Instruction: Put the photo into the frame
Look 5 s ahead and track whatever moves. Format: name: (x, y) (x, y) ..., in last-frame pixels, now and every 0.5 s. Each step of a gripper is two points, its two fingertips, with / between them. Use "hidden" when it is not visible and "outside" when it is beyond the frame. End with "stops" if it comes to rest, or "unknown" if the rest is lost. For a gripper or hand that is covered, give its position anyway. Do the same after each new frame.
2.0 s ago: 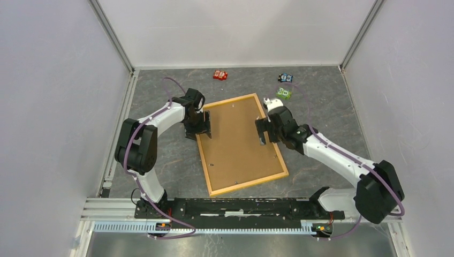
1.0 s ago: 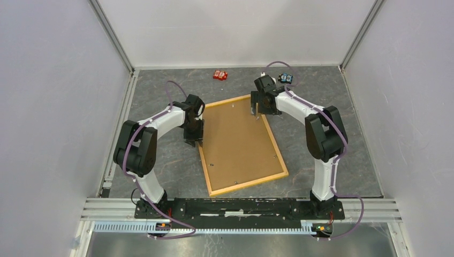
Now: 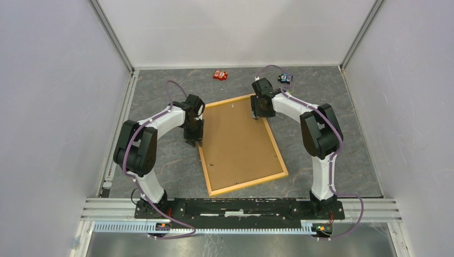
yellow wooden picture frame with photo: (237, 141) (237, 141) (237, 141) (237, 141) (233, 141) (227, 136) (225, 135) (225, 134) (225, 134) (230, 138) (230, 143)
robot's left gripper: (195, 145)/(201, 145) (195, 145)/(201, 145) (195, 145)/(200, 145) (194, 146)/(204, 146) (197, 145)/(209, 142) (196, 120)/(210, 116) (185, 119)/(204, 115) (190, 165)/(208, 158) (198, 177)/(214, 169) (193, 172)/(210, 164) (182, 154)/(195, 149)
robot's right gripper: (257, 117)/(267, 116) (261, 116)/(266, 115) (263, 116)/(266, 115) (264, 142)/(275, 139) (259, 158)/(270, 153) (243, 167)/(254, 161) (240, 143)/(254, 134) (248, 103)/(262, 98) (252, 104)/(263, 101) (264, 121)/(275, 119) (270, 150)/(282, 148)

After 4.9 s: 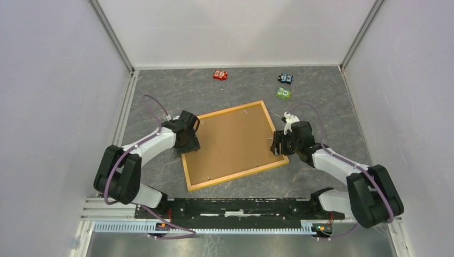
robot's right gripper: (270, 149)/(281, 147) (269, 135)/(284, 135) (273, 138)/(286, 142) (273, 136)/(286, 141) (277, 138)/(284, 140) (274, 138)/(282, 138) (274, 139)/(282, 138) (276, 139)/(282, 137) (278, 138)/(281, 137) (273, 141)/(282, 138) (269, 151)/(279, 149)

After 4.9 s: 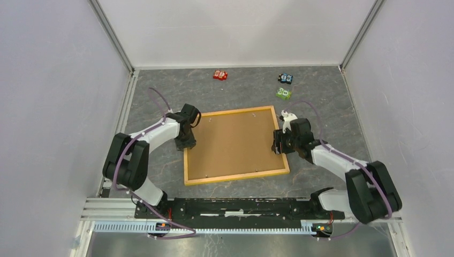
robot's left gripper: (185, 150)/(191, 148) (181, 143)/(199, 137) (195, 164)/(214, 162) (208, 184)/(226, 184) (196, 173)/(213, 167) (190, 160)/(205, 153) (190, 157)/(205, 150) (190, 156)/(205, 150) (191, 155)/(207, 148) (196, 146)/(212, 139) (192, 138)/(210, 132)
robot's right gripper: (271, 148)/(281, 146) (264, 152)/(279, 148) (246, 107)/(261, 101) (242, 110)/(255, 106) (250, 124)/(263, 121) (260, 146)/(273, 144) (268, 153)/(279, 150) (273, 151)/(277, 150) (273, 151)/(277, 148) (265, 156)/(279, 151) (261, 137)/(277, 130)

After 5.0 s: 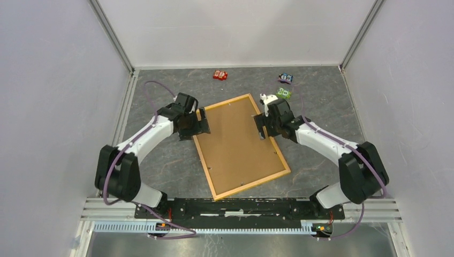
robot's left gripper: (192, 138)/(209, 132) (192, 154)/(208, 150) (195, 154)/(210, 150) (196, 154)/(210, 150) (196, 154)/(210, 150) (195, 155)/(210, 151) (195, 155)/(209, 151) (197, 148)/(213, 141) (191, 128)/(209, 121) (221, 148)/(237, 150) (250, 167)/(265, 182)
robot's right gripper: (260, 133)/(276, 127) (251, 114)/(265, 112) (252, 116)/(263, 112) (253, 116)/(261, 113) (254, 114)/(261, 113) (257, 113)/(261, 112) (258, 117)/(261, 116) (256, 134)/(269, 132) (264, 144)/(275, 141) (271, 144)/(271, 144) (272, 143)/(272, 143)

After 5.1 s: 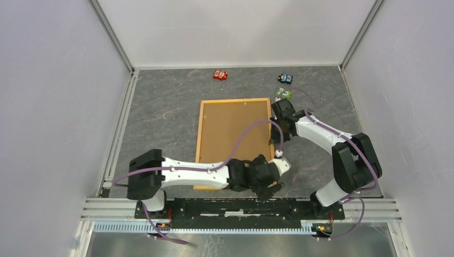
yellow wooden picture frame with photo: (236, 143) (236, 138) (236, 134) (232, 126) (237, 124) (249, 132) (259, 125) (268, 117) (270, 120) (259, 122) (251, 132)
robot's left gripper: (256, 173)/(269, 192) (254, 169)/(260, 187) (257, 170)/(259, 177) (255, 158)/(258, 163) (247, 146)/(251, 153) (255, 152)/(259, 160) (244, 113)/(248, 117) (240, 120)/(242, 119) (237, 124)/(239, 123) (218, 133)/(221, 131) (204, 141)/(204, 141)
robot's right gripper: (273, 142)/(273, 142) (272, 142)/(272, 142) (271, 135)/(271, 135) (267, 119)/(279, 118) (299, 84)/(322, 84) (308, 85)/(331, 86) (308, 87)/(331, 88) (308, 88)/(331, 90) (290, 94)/(313, 92) (267, 123)/(284, 117) (269, 121)/(287, 116)

